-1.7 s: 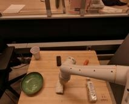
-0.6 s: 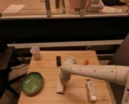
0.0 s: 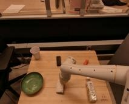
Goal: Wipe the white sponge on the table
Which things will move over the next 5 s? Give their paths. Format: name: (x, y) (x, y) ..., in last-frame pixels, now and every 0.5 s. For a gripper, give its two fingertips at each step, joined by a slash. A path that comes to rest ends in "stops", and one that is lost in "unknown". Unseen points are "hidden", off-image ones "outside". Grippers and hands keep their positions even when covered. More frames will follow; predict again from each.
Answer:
white sponge: (60, 87) (60, 87) (61, 87) (61, 86) (61, 86) (61, 86) (61, 86) (61, 86) (62, 86) stops
robot's right gripper: (62, 84)/(61, 84) (62, 84)/(61, 84) (62, 84)/(61, 84) (62, 84)/(61, 84) (62, 84)/(61, 84) (62, 84)/(61, 84) (62, 84)/(62, 83) (63, 83)/(62, 83) (63, 83)/(62, 83) stops

